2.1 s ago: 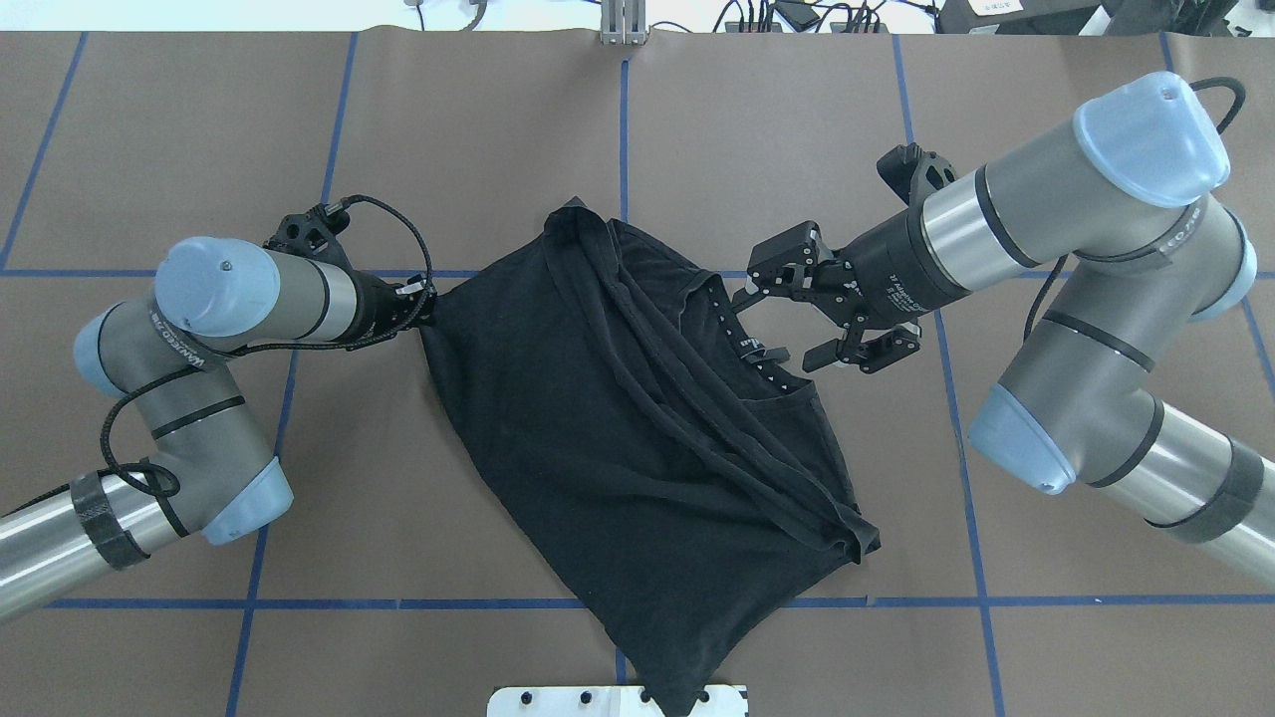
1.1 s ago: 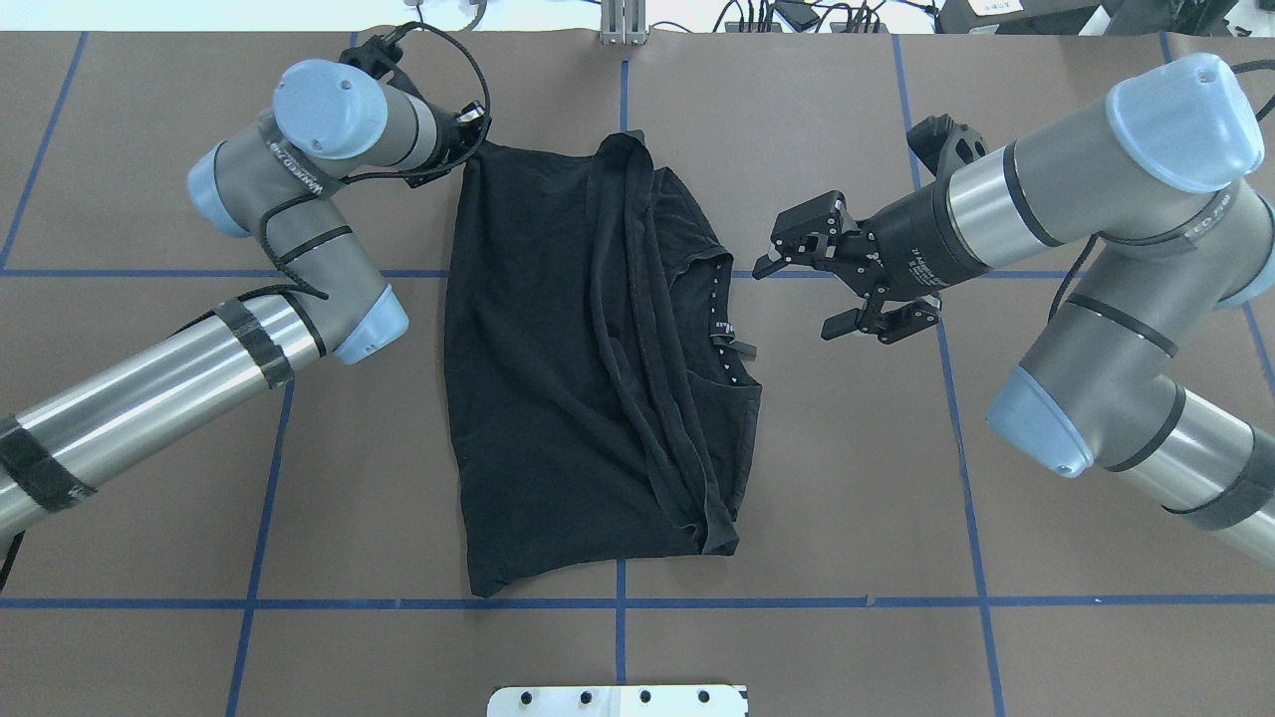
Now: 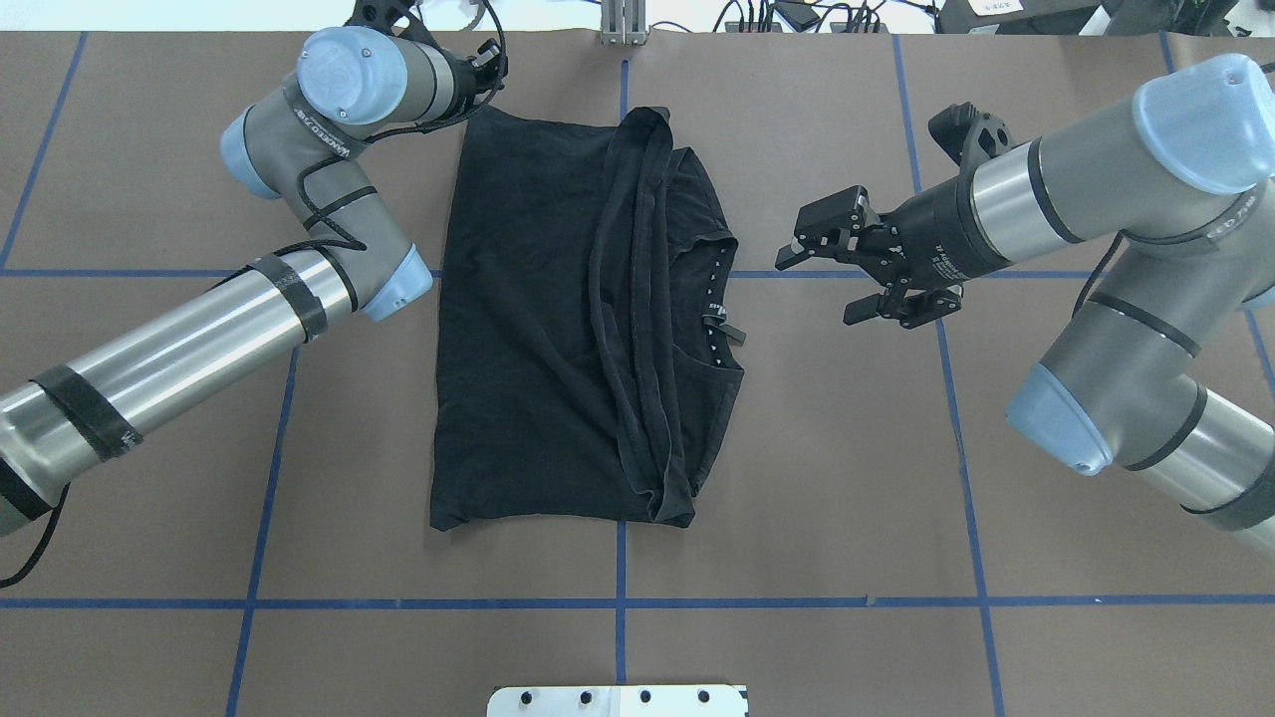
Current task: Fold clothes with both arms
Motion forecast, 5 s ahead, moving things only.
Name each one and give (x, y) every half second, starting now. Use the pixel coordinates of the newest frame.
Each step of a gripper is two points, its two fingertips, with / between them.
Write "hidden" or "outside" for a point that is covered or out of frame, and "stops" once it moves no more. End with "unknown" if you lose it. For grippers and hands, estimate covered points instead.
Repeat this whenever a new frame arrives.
black t-shirt: (578, 319) (578, 319) (578, 319) (578, 319) (578, 319) (578, 319) (578, 319) (587, 326) (620, 351) stops
robot's left gripper: (479, 99)/(495, 86) (402, 97)/(455, 61) (349, 117)/(407, 83) (339, 123)/(398, 90) stops
robot's right gripper: (779, 265)/(841, 314) (753, 298)/(819, 329) (697, 396)/(768, 409) (649, 448)/(717, 447) (641, 449)/(690, 448) (666, 453)/(668, 453) (677, 450)/(677, 450) (779, 471)/(779, 471) (757, 476)/(788, 476) (665, 426)/(744, 424) (620, 368)/(694, 359)

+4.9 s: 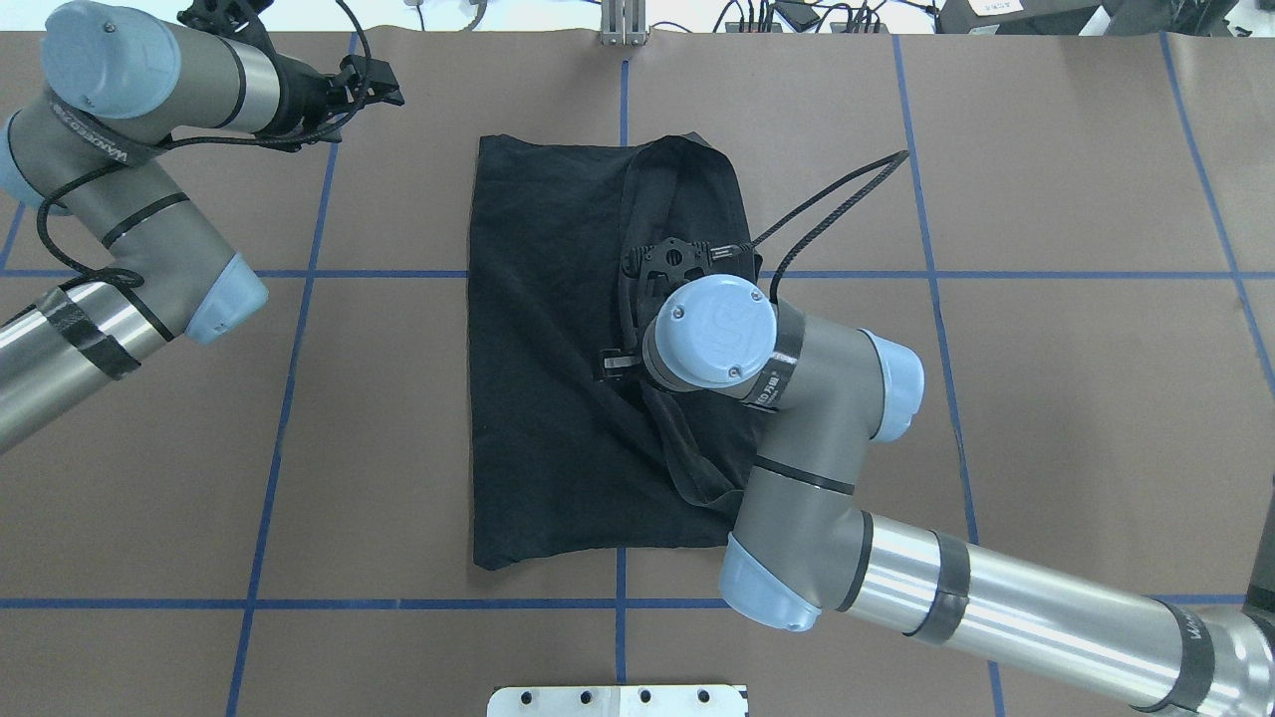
robot's right gripper: (622, 372)/(696, 363) (621, 349)/(691, 338) (678, 326)/(741, 312) (755, 285)/(820, 265) (695, 321)/(765, 302) (675, 414)/(743, 388) (688, 449)/(753, 422) (737, 430)/(799, 405) (822, 425)/(887, 395) (721, 345)/(783, 322) (642, 264)/(662, 259)

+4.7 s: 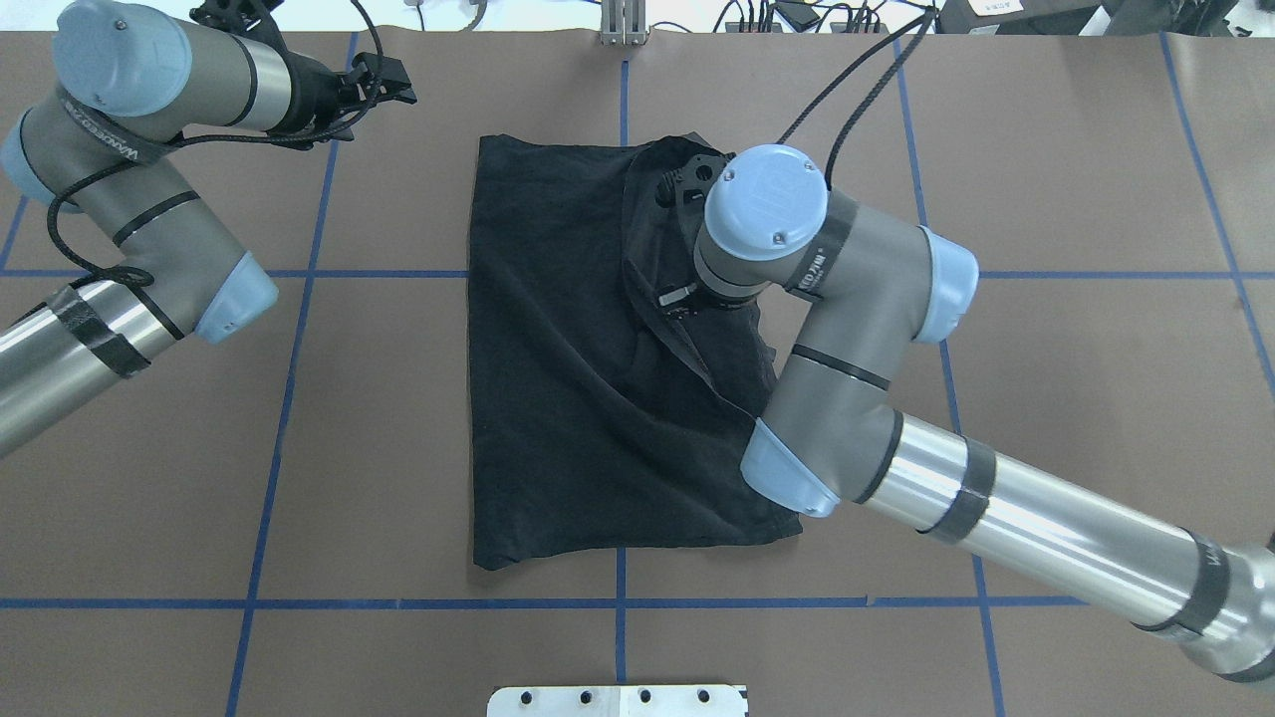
black t-shirt: (620, 351) (620, 351) (620, 351) (620, 351) (620, 351) (620, 351) (636, 352) (662, 354) stops
robot's left gripper: (352, 131)/(410, 98) (351, 132)/(409, 99) (351, 132)/(409, 99) (350, 132)/(409, 99) (351, 132)/(409, 99) (352, 131)/(410, 98) (356, 127)/(414, 94) (358, 129)/(416, 96) (404, 210)/(462, 180) (443, 376)/(494, 345) (458, 464)/(506, 437)
robot's right gripper: (689, 315)/(740, 297) (632, 257)/(650, 252) (626, 255)/(650, 248) (610, 264)/(648, 253) (624, 270)/(641, 265) (661, 254)/(662, 254) (759, 274)/(760, 274) (771, 270)/(777, 268) (748, 258)/(812, 261) (791, 335)/(864, 355) (793, 397)/(862, 420)

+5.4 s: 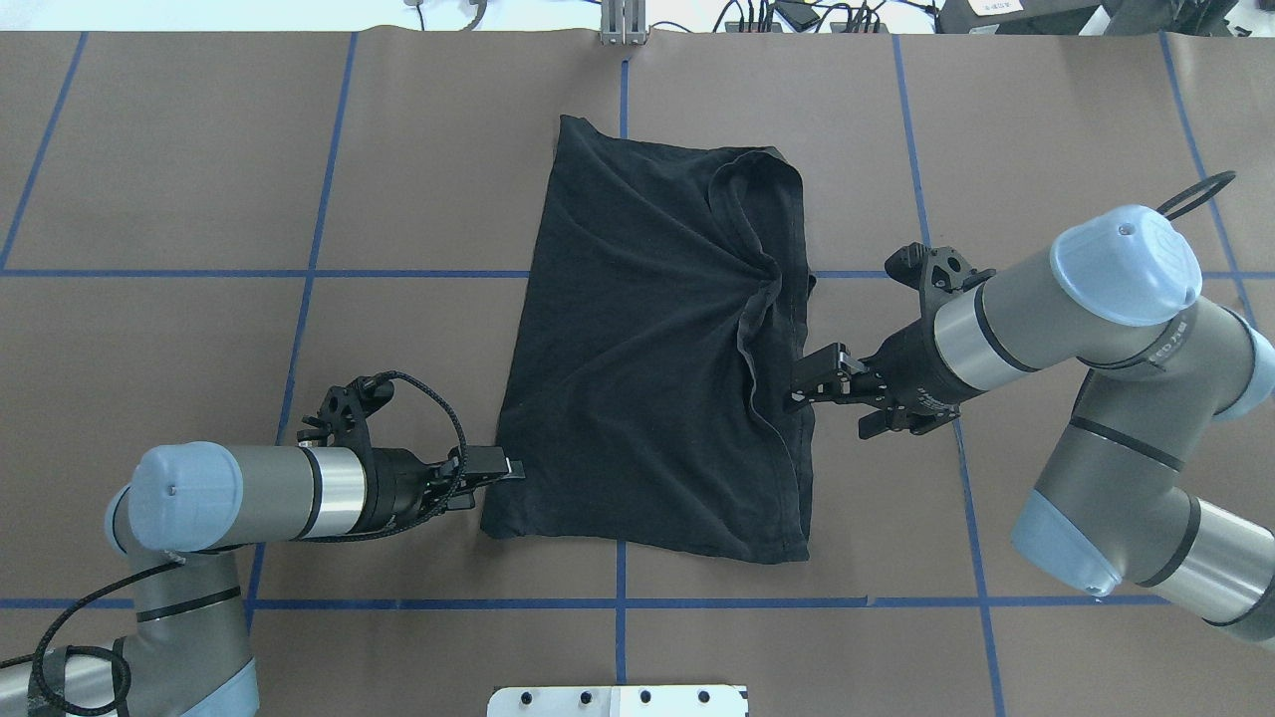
black t-shirt: (663, 354) (663, 354) (663, 354) (665, 353) (665, 353) (665, 353) (665, 352) (663, 351) (660, 353) (667, 385) (669, 407)
robot's left gripper: (470, 495)/(518, 470) (486, 522)/(529, 502) (516, 518)/(527, 511) (528, 521)/(529, 519) (527, 521)/(528, 520) (528, 521)/(529, 520) (528, 521)/(530, 520) (528, 521)/(529, 520) (527, 519)/(529, 518) (523, 520)/(525, 519) (523, 547)/(525, 545)
robot's right gripper: (787, 406)/(856, 429) (786, 410)/(855, 433) (772, 419)/(841, 449) (727, 481)/(796, 516) (697, 498)/(768, 533) (710, 491)/(781, 522) (708, 495)/(778, 524) (716, 506)/(750, 520) (721, 515)/(725, 517) (731, 544)/(736, 546) (754, 550)/(760, 552)

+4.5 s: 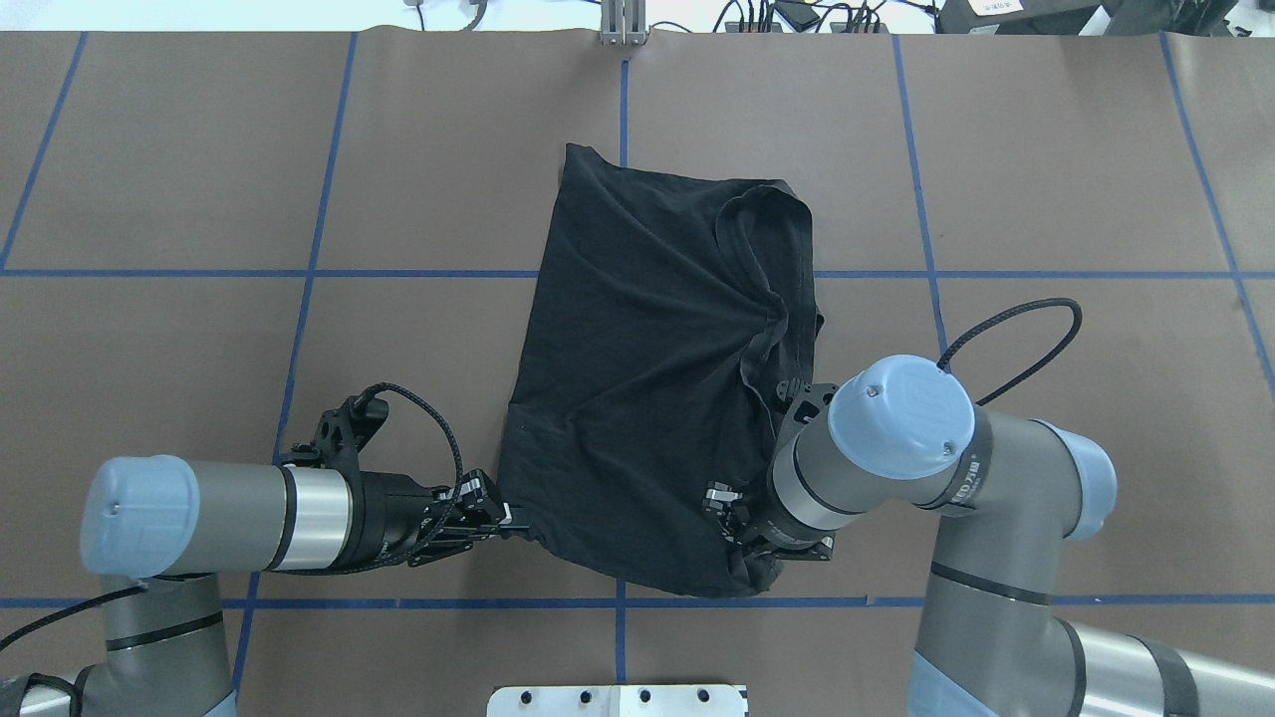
black t-shirt: (667, 386) (669, 408) (680, 338) (694, 306) (695, 292) (694, 280) (693, 269) stops
robot's left gripper: (523, 521)/(524, 520) (524, 548)/(526, 546) (544, 426)/(546, 424) (569, 243)/(571, 241) (528, 157)/(529, 155) (536, 141)/(537, 139) (528, 155)/(545, 125) (481, 175)/(516, 116) (281, 146)/(321, 106) outside/(40, 125) outside
robot's right gripper: (732, 547)/(738, 549) (755, 545)/(761, 548) (788, 369)/(793, 373) (792, 242)/(797, 245) (789, 208)/(793, 211) (792, 205)/(796, 208) (781, 177)/(812, 198) (767, 130)/(830, 174) (842, 92)/(908, 131) (1003, 125)/(1079, 125) (1206, 180)/outside

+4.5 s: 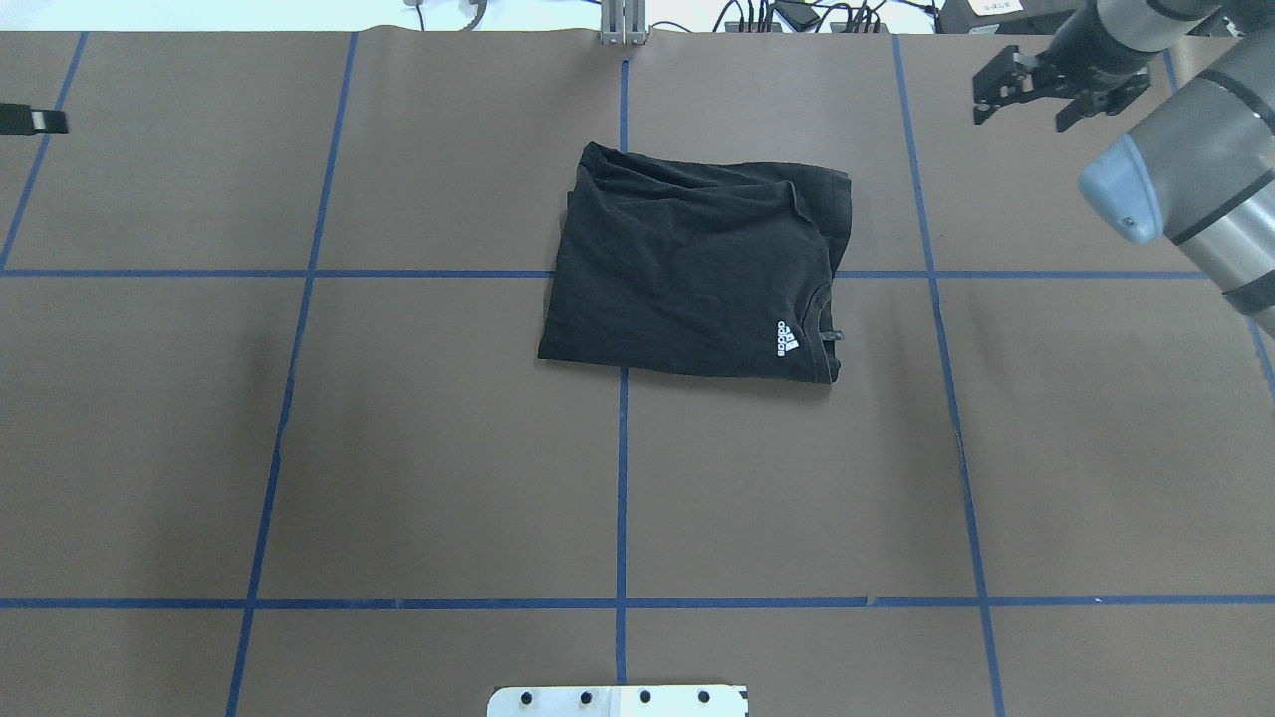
robot's left gripper: outside/(29, 127) outside outside outside outside outside outside outside outside outside outside
robot's right gripper: (1012, 127)/(1089, 125) (1214, 181)/outside outside outside outside outside outside outside stops

